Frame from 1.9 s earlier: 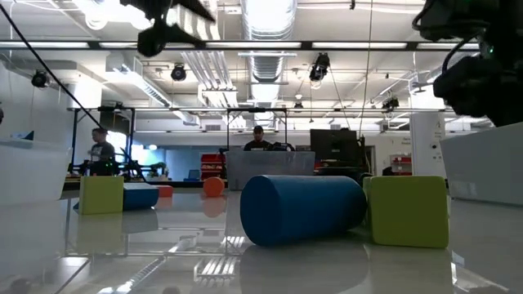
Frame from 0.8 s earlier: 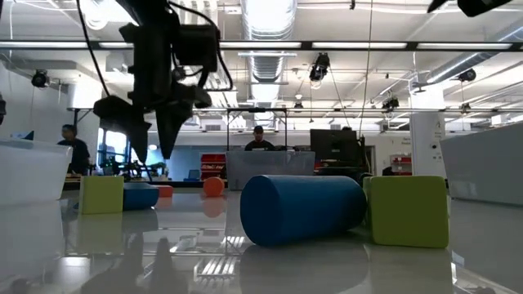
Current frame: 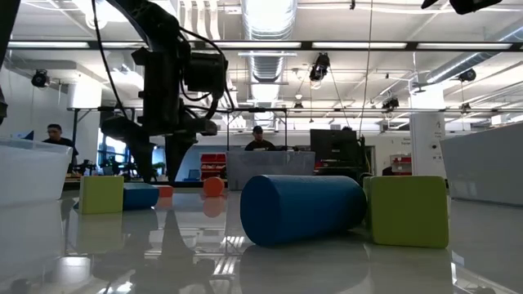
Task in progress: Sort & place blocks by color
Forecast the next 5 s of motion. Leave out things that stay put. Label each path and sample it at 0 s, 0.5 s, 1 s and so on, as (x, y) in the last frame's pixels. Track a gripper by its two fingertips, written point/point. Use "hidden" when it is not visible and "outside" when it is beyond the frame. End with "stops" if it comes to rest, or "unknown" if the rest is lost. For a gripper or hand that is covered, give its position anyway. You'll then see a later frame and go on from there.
small red block: (161, 191) (161, 191) (161, 191) (169, 173) (181, 145) hidden hidden hidden hidden hidden hidden
robot's left gripper: (148, 180)/(169, 180) (154, 183)/(175, 182) (152, 190)/(173, 191) (157, 189)/(169, 189) (216, 92)/(224, 85) outside outside outside outside outside outside
robot's right gripper: outside outside outside/(434, 8) outside/(429, 7) outside/(367, 6) outside outside outside outside outside (265, 6)/(267, 17)

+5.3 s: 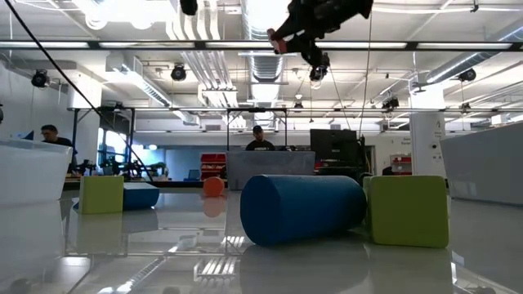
small red block: (277, 41) (279, 90) (280, 124) (276, 137) hidden hidden hidden hidden hidden hidden hidden
robot's left gripper: outside outside outside outside outside outside outside outside (204, 17)/outside (192, 60)/(208, 30) (158, 99)/(175, 77)
robot's right gripper: (271, 36)/(273, 46) (272, 89)/(275, 95) (284, 131)/(284, 132) (282, 153)/(282, 153) (283, 167)/(282, 167) (288, 173)/(287, 173) (290, 178)/(288, 178) (289, 167)/(288, 167) (291, 92)/(292, 94) outside outside

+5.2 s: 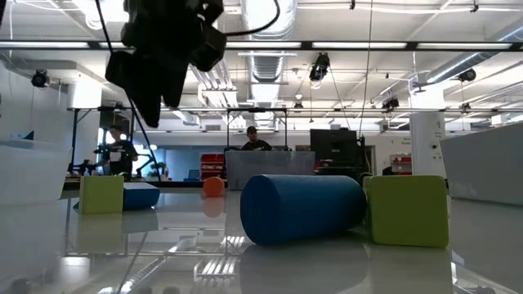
blue rectangular block: (136, 196) (136, 196) (136, 196) (136, 196) (140, 195) (143, 195) (144, 195) (144, 195) (144, 196) (143, 193) (132, 152)
robot's left gripper: (153, 122)/(171, 105) (141, 159)/(157, 153) (138, 173)/(152, 170) (135, 183)/(148, 182) (141, 184)/(150, 183) (167, 171)/(178, 167) (154, 163)/(144, 155) (157, 176)/(140, 177) (152, 195)/(139, 195) (153, 201)/(145, 202) (162, 165)/(157, 159)

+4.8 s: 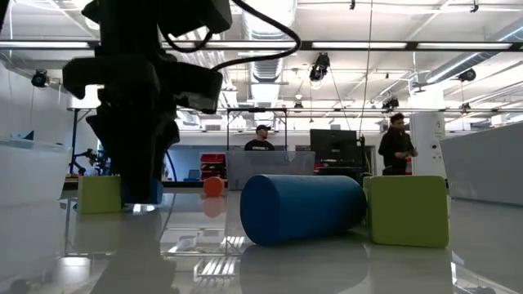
blue rectangular block: (141, 189) (117, 96) hidden hidden hidden hidden hidden hidden hidden hidden hidden
robot's left gripper: (152, 196)/(146, 195) (156, 101)/(154, 88) (54, 83)/(64, 73) outside/(15, 141) outside outside outside outside/(16, 164) (84, 90)/(100, 72) (165, 36)/(166, 8) (167, 36)/(167, 11)

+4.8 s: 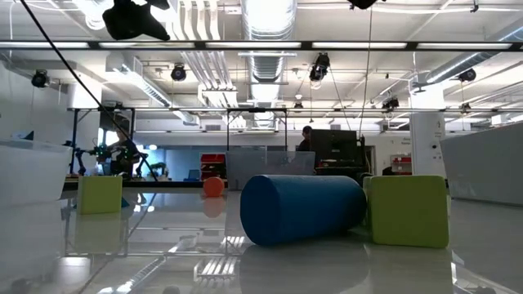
long green block: (406, 211) (406, 211) (406, 211) (406, 211) (406, 211) (406, 211) (391, 164) (371, 106) (369, 64) (434, 85) (499, 107)
blue cylinder: (302, 209) (302, 209) (302, 209) (302, 209) (302, 209) (302, 209) (298, 209) (292, 208) stops
robot's left gripper: (167, 36)/(167, 11) (168, 37)/(168, 13) (168, 37)/(168, 13) (169, 37)/(168, 14) (169, 37)/(168, 14) (169, 38)/(168, 14) (169, 38)/(169, 15) (170, 38)/(169, 15) (172, 35)/(172, 12) (179, 30)/(180, 6) (180, 30)/(182, 7)
robot's right gripper: outside (398, 23)/(374, 29) (426, 133)/(344, 132) (439, 142)/(340, 144) (447, 179)/(349, 177) (439, 187)/(347, 184) (416, 185)/(362, 184) (405, 169)/(361, 169) (353, 26)/(338, 42) (412, 46)/(427, 55) (493, 91)/(515, 95)

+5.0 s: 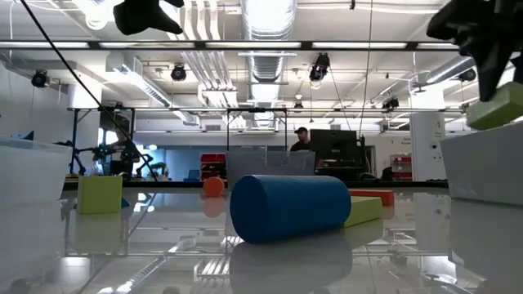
robot's left gripper: (180, 30)/(182, 7) (180, 30)/(182, 7) (180, 30)/(182, 8) (179, 36)/(182, 14) (172, 64)/(184, 41) (109, 118)/(125, 106) (106, 157)/(122, 154) (110, 181)/(127, 180) (104, 190)/(121, 191) (96, 199)/(111, 201) (99, 200)/(107, 201)
robot's right gripper: (493, 91)/(515, 95) outside outside outside (403, 45)/(416, 51) (386, 48)/(395, 53) (384, 48)/(393, 52) (384, 48)/(392, 51) (384, 48)/(391, 51) (380, 45)/(391, 51) (380, 45)/(391, 52)

